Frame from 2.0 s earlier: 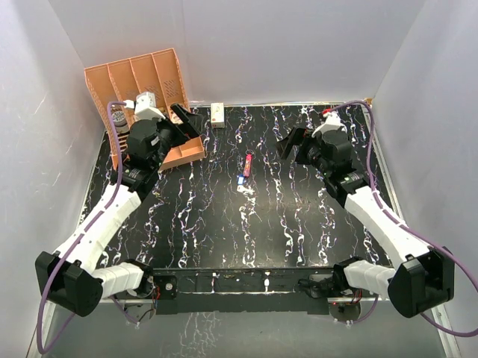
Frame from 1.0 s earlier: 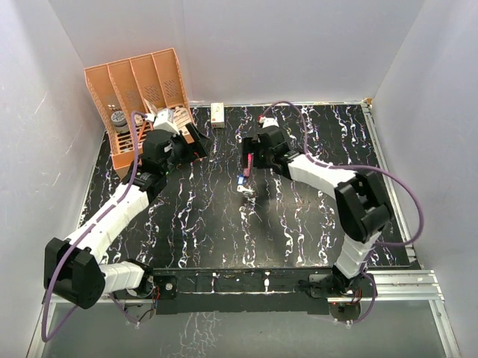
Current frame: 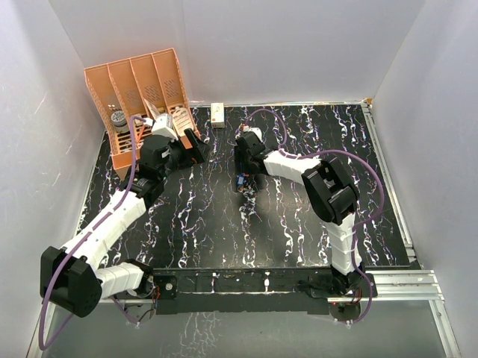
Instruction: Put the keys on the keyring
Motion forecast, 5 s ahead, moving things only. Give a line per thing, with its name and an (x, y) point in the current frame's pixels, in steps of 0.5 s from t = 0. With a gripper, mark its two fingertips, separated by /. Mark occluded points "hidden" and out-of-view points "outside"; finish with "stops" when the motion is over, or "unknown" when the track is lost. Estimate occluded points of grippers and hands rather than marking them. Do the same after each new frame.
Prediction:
pink strap with keyring: (247, 164) (247, 164) (249, 149) (252, 137) (254, 142) (255, 148) (255, 148) (254, 152) (254, 154) (253, 158) (249, 165)
robot's left gripper: (189, 152)/(210, 146) (189, 154)/(211, 148) (194, 153)/(215, 150) (201, 152)/(220, 154) (223, 148)/(237, 156) (232, 151)/(245, 160) (233, 145)/(244, 153) (237, 148)/(247, 155) (242, 147)/(246, 150) (244, 148)/(245, 149) (241, 152)/(242, 153)
robot's right gripper: (240, 170)/(254, 169) (246, 171)/(250, 171) (250, 156)/(254, 156) (255, 146)/(259, 145) (257, 156)/(261, 155) (259, 156)/(263, 155) (258, 157)/(263, 155) (258, 161)/(262, 160) (258, 162)/(262, 160) (259, 162)/(264, 161) (258, 161)/(279, 157)

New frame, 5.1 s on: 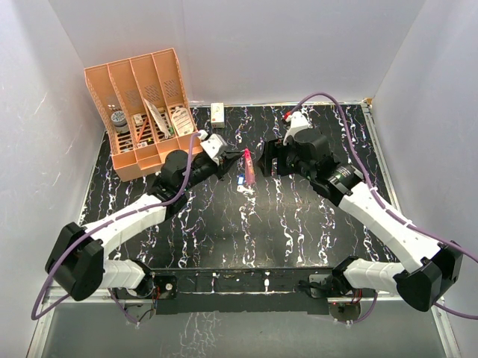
pink strap with keyring: (249, 166) (249, 172) (249, 171) (248, 175) (260, 169) (260, 169) (258, 169) (249, 167) (241, 160) (240, 164) (242, 166)
robot's left gripper: (241, 153)/(242, 154) (248, 156)/(249, 157) (251, 158)/(251, 159) (251, 161)/(252, 162) (250, 163)/(250, 165) (249, 161)/(249, 163) (251, 163)/(251, 165) (246, 153)/(247, 154) (236, 143)/(237, 144) (236, 152)/(237, 152) (240, 153)/(241, 154)
robot's right gripper: (258, 162)/(277, 157) (248, 165)/(265, 158) (248, 169)/(263, 162) (246, 168)/(258, 165) (252, 165)/(259, 164) (257, 169)/(265, 168) (254, 168)/(262, 166) (250, 172)/(257, 170) (256, 162)/(265, 160) (253, 157)/(263, 154) (253, 156)/(263, 153)

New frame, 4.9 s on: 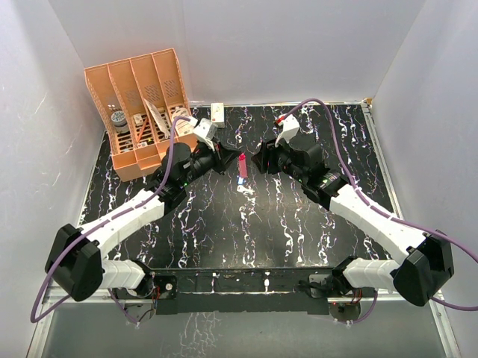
pink strap with keyring: (242, 165) (242, 169) (247, 171) (238, 178) (237, 181) (237, 186) stops
robot's left gripper: (240, 151)/(241, 152) (242, 157)/(243, 157) (247, 158)/(248, 159) (236, 165)/(237, 166) (235, 172)/(236, 173) (236, 173)/(236, 174) (236, 175)/(236, 177) (237, 176)/(237, 177) (237, 176)/(237, 178) (237, 176)/(237, 177) (237, 171)/(237, 174)
robot's right gripper: (253, 156)/(263, 153) (254, 155)/(263, 152) (252, 155)/(261, 151) (257, 154)/(266, 147) (247, 170)/(252, 163) (242, 174)/(246, 169) (240, 175)/(242, 171) (238, 173)/(239, 172) stops

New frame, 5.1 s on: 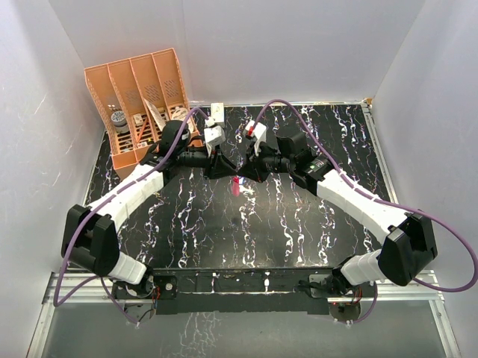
pink strap with keyring: (235, 185) (236, 179) (236, 172) (236, 167) stops
robot's left gripper: (236, 168)/(237, 173) (222, 151)/(226, 156) (218, 149)/(225, 152) (224, 150)/(231, 153) (229, 150)/(235, 154) (231, 150)/(238, 154) (230, 149)/(237, 153) (231, 148)/(238, 152) (235, 151)/(236, 152) stops
robot's right gripper: (237, 172)/(237, 172) (238, 165)/(239, 164) (240, 158)/(241, 158) (240, 153)/(240, 153) (239, 151)/(240, 151) (238, 149)/(239, 149) (237, 150)/(238, 150) (236, 151)/(237, 151) stops

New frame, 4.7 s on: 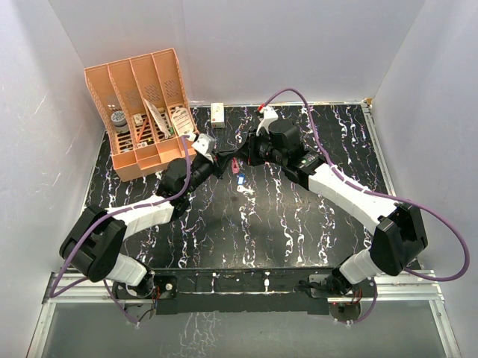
pink strap with keyring: (235, 165) (234, 169) (227, 172) (225, 171) stops
key with blue tag: (240, 183) (240, 183) (240, 183) (240, 183) (240, 183) (240, 183) (240, 183) (240, 183) (240, 183) (240, 182) (244, 174)
robot's left gripper: (235, 152)/(236, 153) (235, 155)/(236, 156) (224, 163)/(225, 163) (222, 158)/(223, 159) (220, 156)/(221, 157) stops
robot's right gripper: (235, 153)/(236, 153) (232, 152)/(237, 151) (247, 140)/(254, 138) (254, 159)/(261, 157) (247, 183)/(252, 182) (242, 185)/(247, 184) (240, 184)/(245, 183) (240, 184)/(244, 183) (241, 184)/(243, 184) (243, 180)/(244, 180) (246, 162)/(247, 162)

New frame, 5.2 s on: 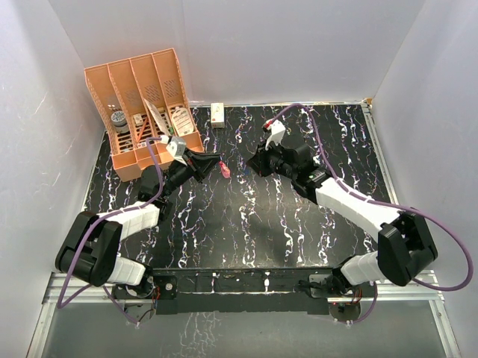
key with blue tag: (246, 169) (239, 175) (232, 179) (230, 177) stops
robot's left gripper: (220, 156)/(221, 156) (222, 158)/(223, 159) (224, 159)/(225, 160) (226, 162)/(227, 162) stops
robot's right gripper: (246, 161)/(247, 161) (240, 166)/(241, 165) (233, 172)/(234, 172) (231, 169)/(232, 169) stops

